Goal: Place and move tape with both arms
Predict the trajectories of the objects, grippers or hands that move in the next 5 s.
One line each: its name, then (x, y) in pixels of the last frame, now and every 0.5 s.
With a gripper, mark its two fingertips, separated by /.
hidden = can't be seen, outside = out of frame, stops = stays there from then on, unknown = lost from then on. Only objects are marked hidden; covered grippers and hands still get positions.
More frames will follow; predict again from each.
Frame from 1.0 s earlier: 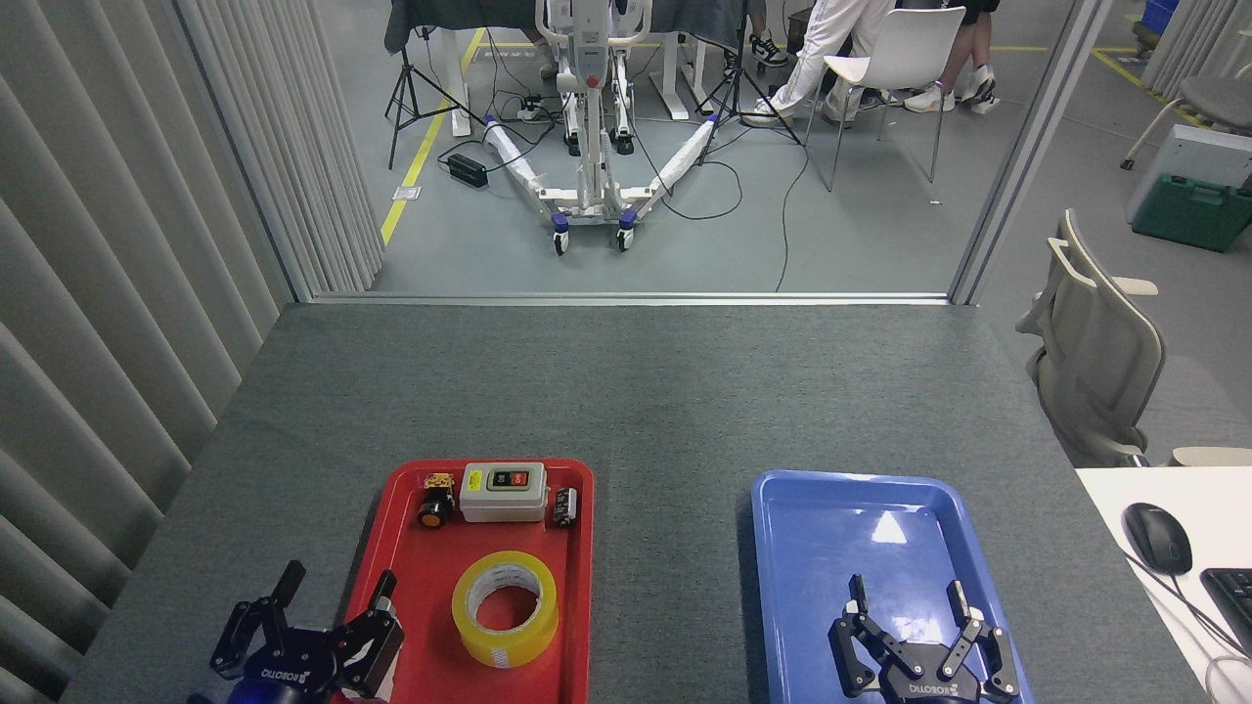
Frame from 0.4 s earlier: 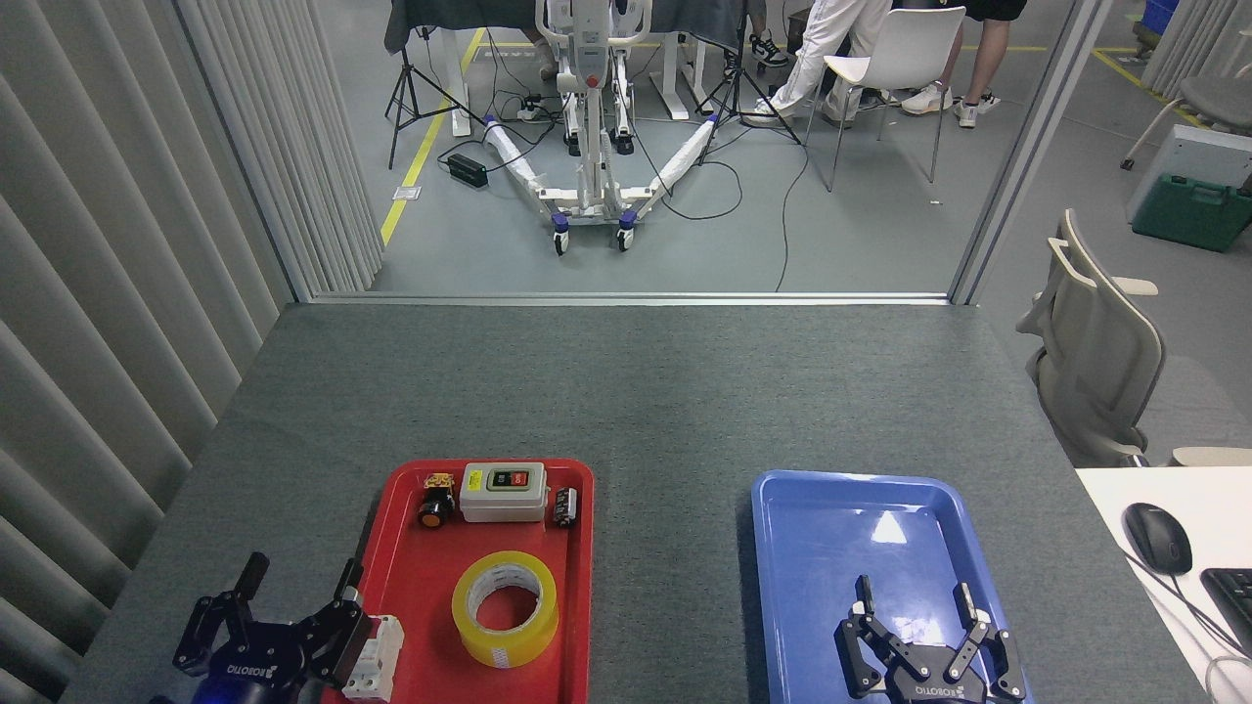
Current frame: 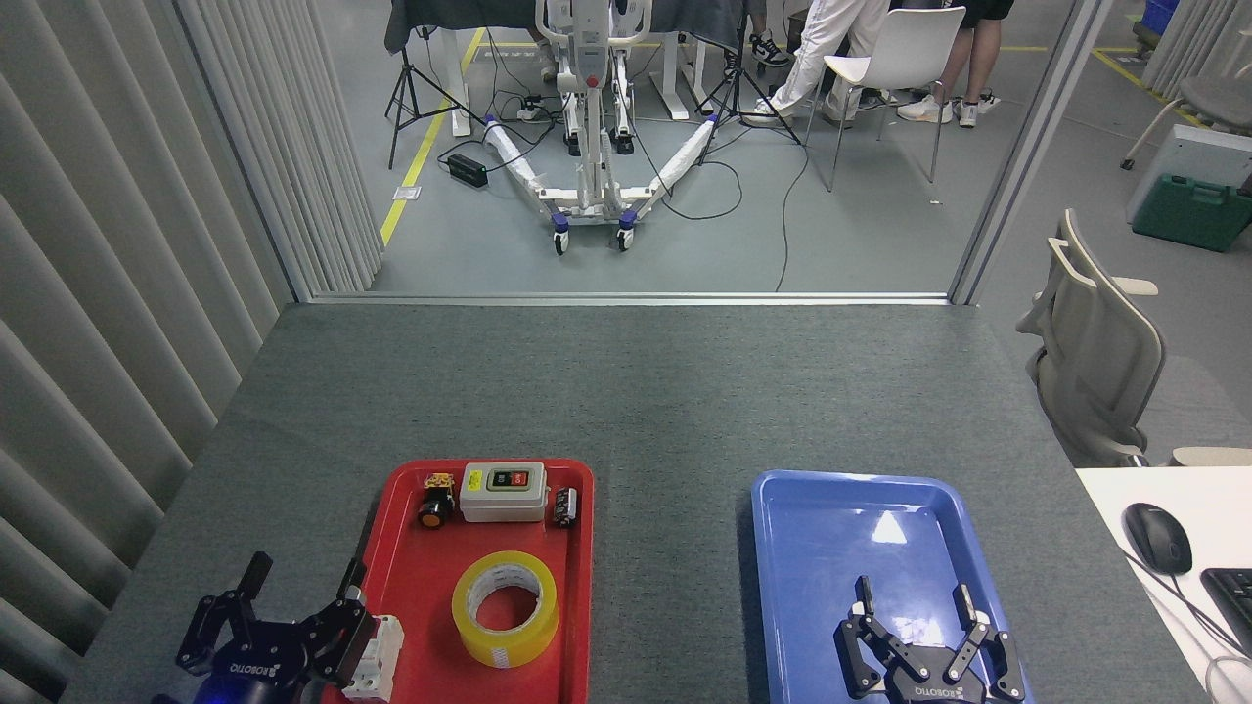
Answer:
yellow tape roll: (505, 608) (505, 608) (505, 608) (505, 608) (505, 608) (503, 610) (569, 533) (666, 532) (705, 569) (718, 610) (726, 631)
robot's left gripper: (266, 550)/(353, 555) (311, 531)/(388, 539) (392, 527)/(459, 545) (428, 548)/(491, 570) (444, 573)/(485, 586) (471, 601)/(471, 601) (570, 484)/(570, 484) (671, 502)/(671, 502) (705, 534)/(705, 534) (715, 569)/(715, 569) (702, 567)/(727, 615)
robot's right gripper: (955, 584)/(864, 578) (954, 586)/(863, 579) (961, 586)/(870, 579) (962, 593)/(871, 586) (962, 608)/(870, 600) (956, 590)/(865, 584) (960, 591)/(869, 585) (884, 579)/(808, 627) (758, 610)/(713, 702) (756, 601)/(716, 674) (695, 671)/(694, 675)

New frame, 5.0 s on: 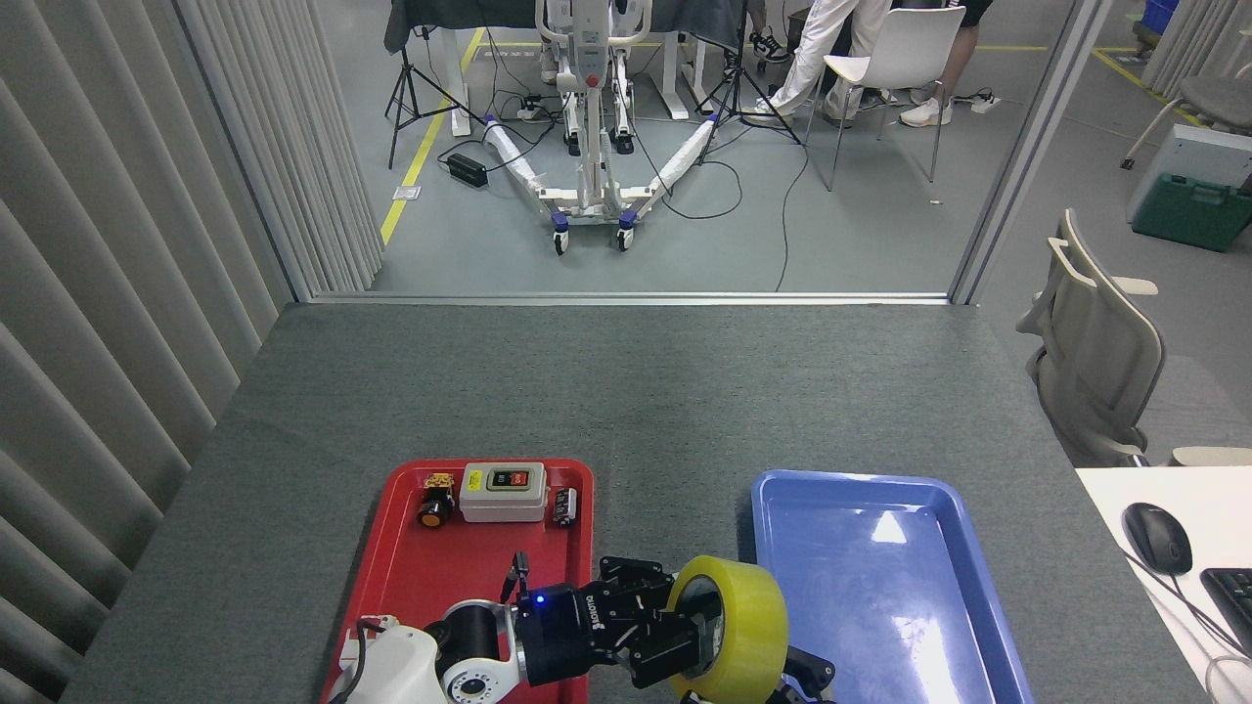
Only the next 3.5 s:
yellow tape roll: (726, 632) (916, 637) (935, 555) (903, 569) stops
robot's left gripper: (699, 565)/(726, 618) (575, 472)/(611, 503) (357, 487)/(431, 512) (309, 509)/(397, 524) (304, 505)/(392, 520) (294, 539)/(377, 548) (286, 548)/(368, 556) (278, 551)/(362, 557)
robot's right gripper: (695, 672)/(694, 675) (864, 638)/(864, 638) (916, 547)/(862, 551) (911, 576)/(849, 583) (974, 575)/(892, 577) (986, 605)/(901, 598) (985, 599)/(897, 596) (986, 594)/(897, 592)

